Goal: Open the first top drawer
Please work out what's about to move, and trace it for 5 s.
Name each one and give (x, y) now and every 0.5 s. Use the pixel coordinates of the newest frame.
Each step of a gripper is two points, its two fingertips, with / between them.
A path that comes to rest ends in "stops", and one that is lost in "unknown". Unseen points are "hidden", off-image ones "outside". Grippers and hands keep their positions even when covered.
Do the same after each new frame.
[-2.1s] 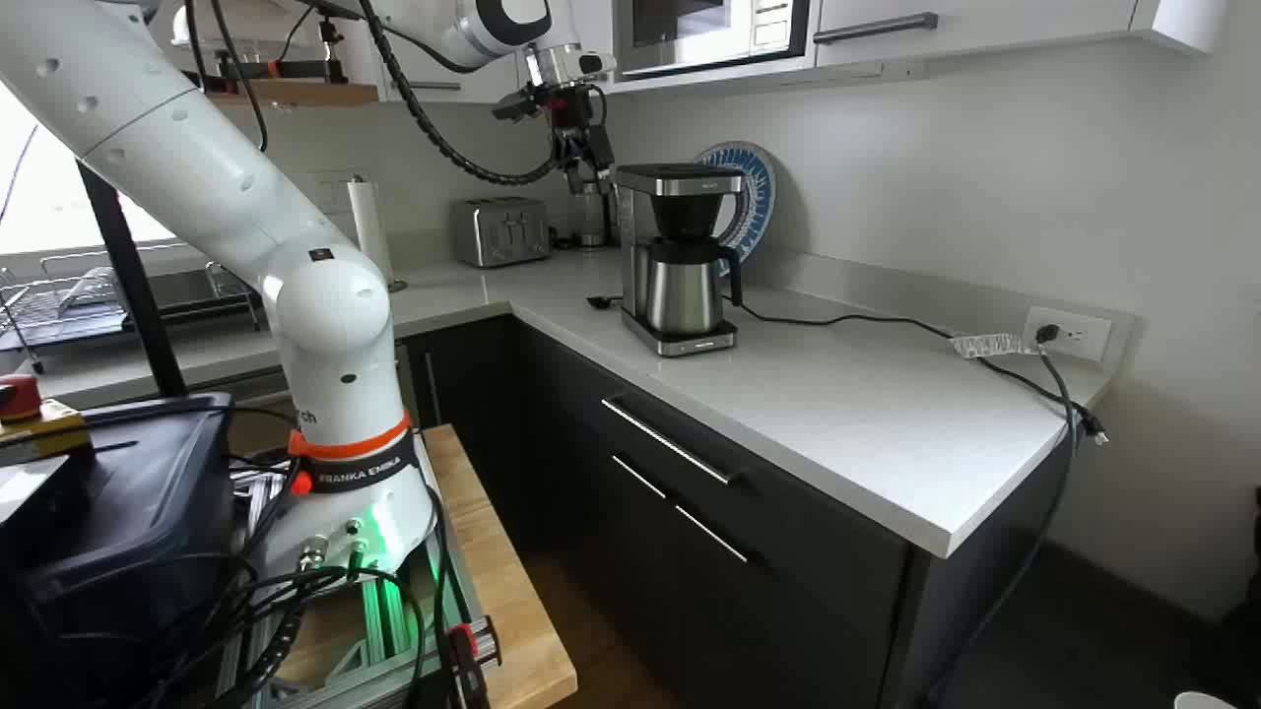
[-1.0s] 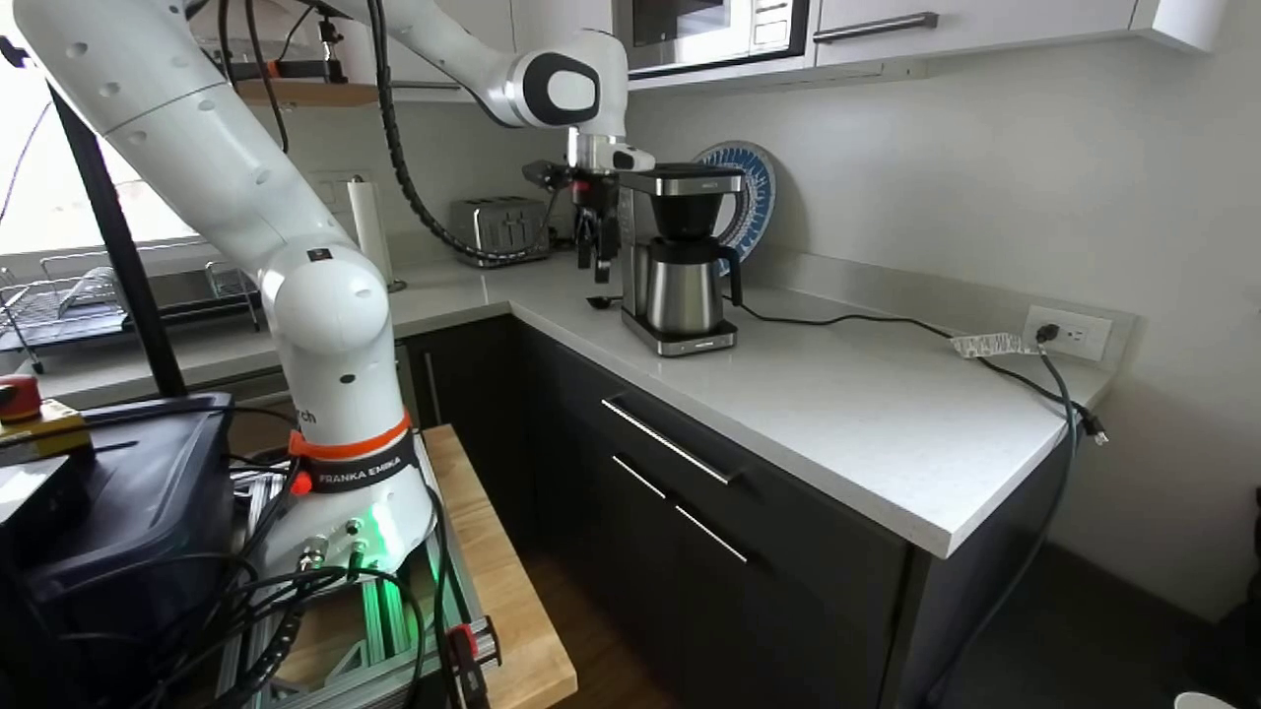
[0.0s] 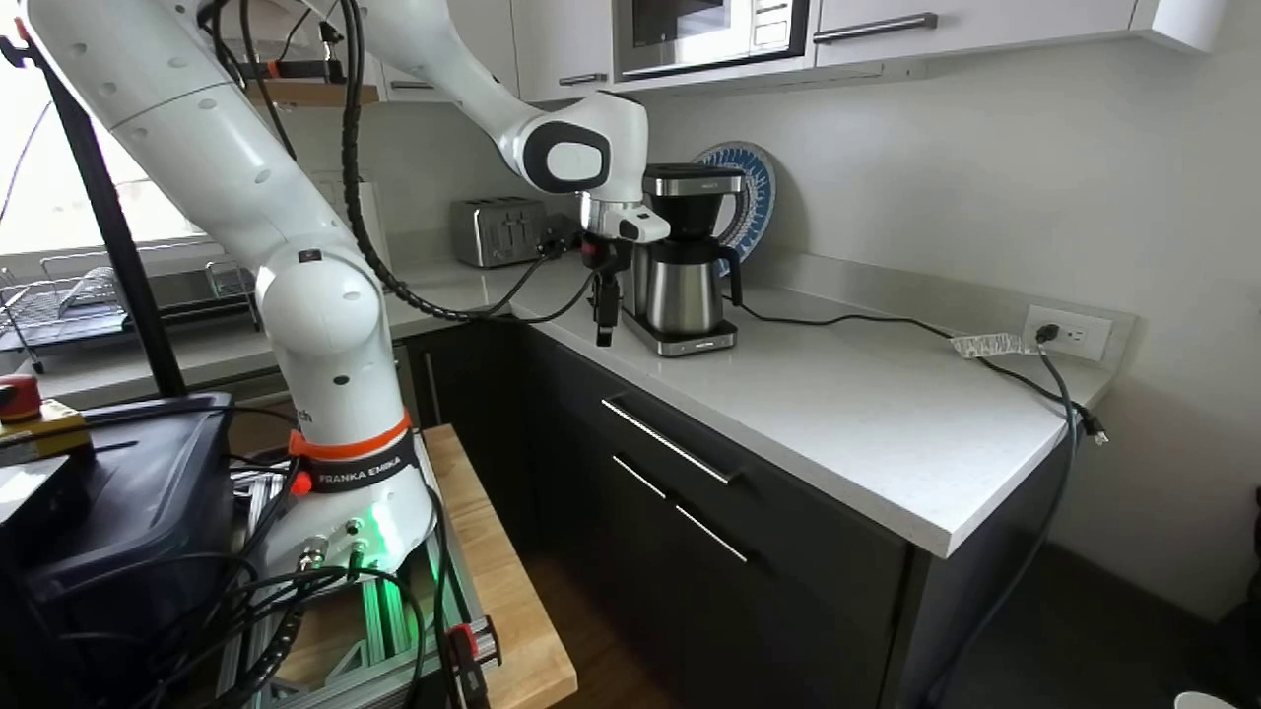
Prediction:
gripper: (605, 346)/(600, 324) (611, 392)/(614, 365) (617, 428)/(628, 392) (615, 445)/(635, 409) (621, 452)/(644, 417) (624, 456)/(650, 423) (629, 459)/(656, 427) stops

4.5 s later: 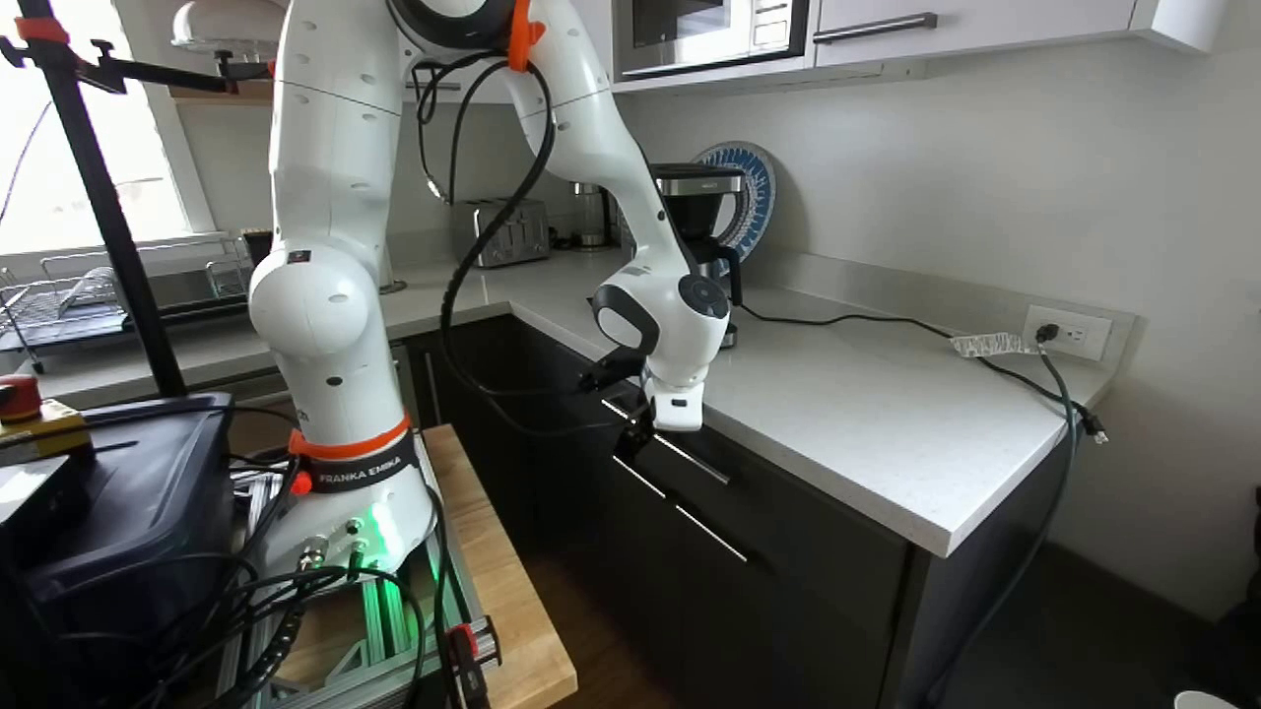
dark gray drawer with silver handle: (725, 484) (722, 488) (718, 492) (712, 497) (705, 505) stops
gripper: (626, 463)/(657, 434) (625, 465)/(653, 436) (612, 467)/(644, 439) (592, 476)/(629, 446) (582, 490)/(618, 457) (585, 492)/(617, 457) (577, 494)/(609, 459) (572, 493)/(605, 460) (586, 496)/(622, 463) (610, 481)/(645, 445) (639, 455)/(664, 415)

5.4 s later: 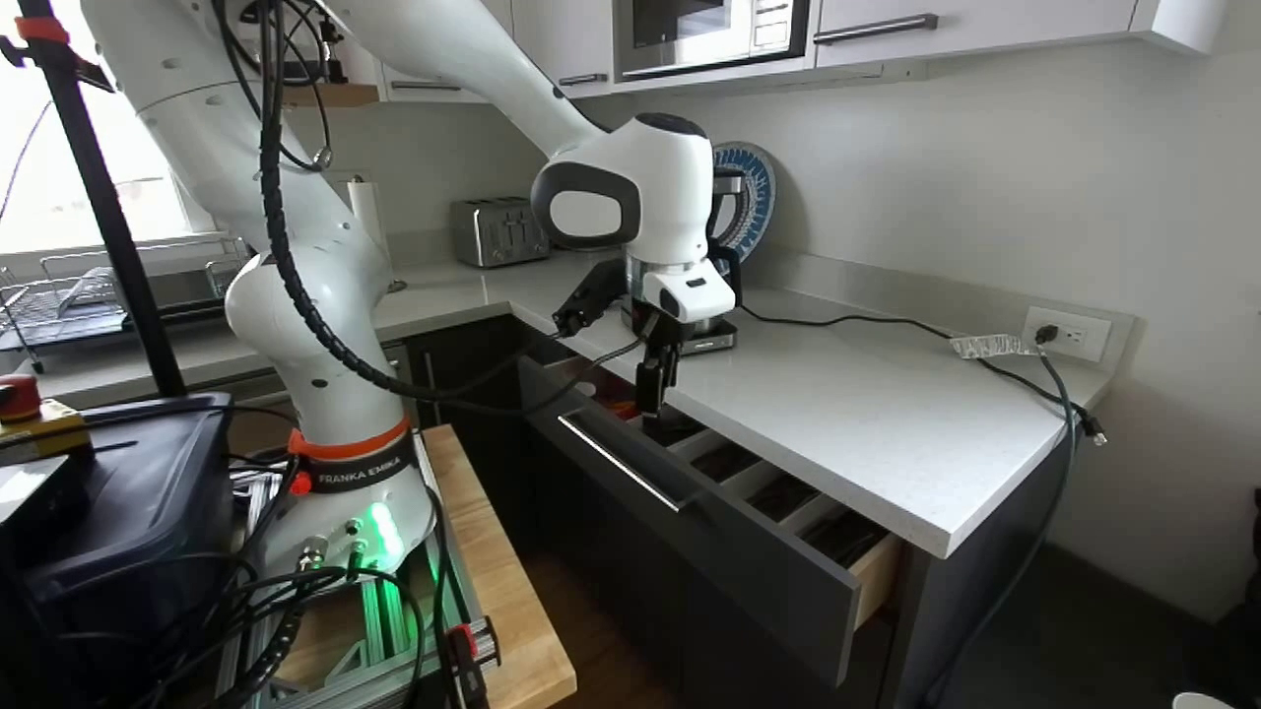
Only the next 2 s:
gripper: (653, 426)/(667, 386) (627, 373)/(638, 338) (626, 333)/(633, 304) (630, 315)/(635, 287) (630, 315)/(635, 287)

